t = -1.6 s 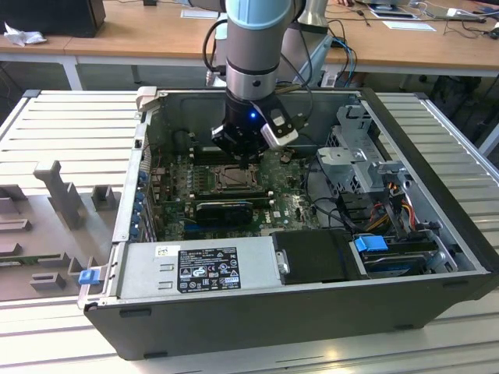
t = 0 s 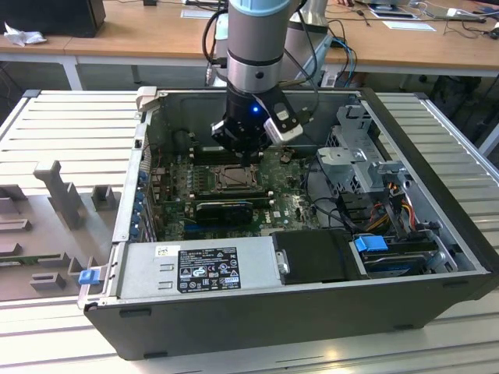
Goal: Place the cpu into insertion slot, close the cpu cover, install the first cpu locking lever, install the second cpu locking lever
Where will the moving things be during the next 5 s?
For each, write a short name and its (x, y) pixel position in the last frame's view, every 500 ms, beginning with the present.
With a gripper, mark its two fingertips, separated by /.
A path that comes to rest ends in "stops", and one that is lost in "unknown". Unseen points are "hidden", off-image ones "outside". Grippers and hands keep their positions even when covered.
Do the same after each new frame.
gripper: (245, 165)/(245, 165) (245, 171)/(245, 171) (244, 176)/(243, 176) (242, 179)/(242, 179) (240, 181)/(240, 181) (238, 183)/(238, 183) (234, 182)/(234, 182) (230, 182)/(230, 182) (228, 182)/(228, 182) (228, 183)/(227, 183) (225, 184)/(225, 184)

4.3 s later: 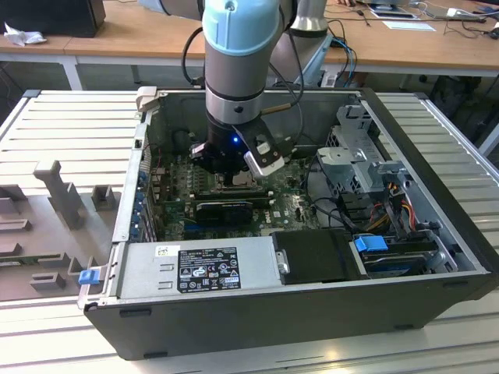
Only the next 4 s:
gripper: (228, 183)/(228, 183) (226, 183)/(226, 183) (224, 188)/(224, 188) (221, 189)/(221, 190) (218, 192)/(218, 192) stops

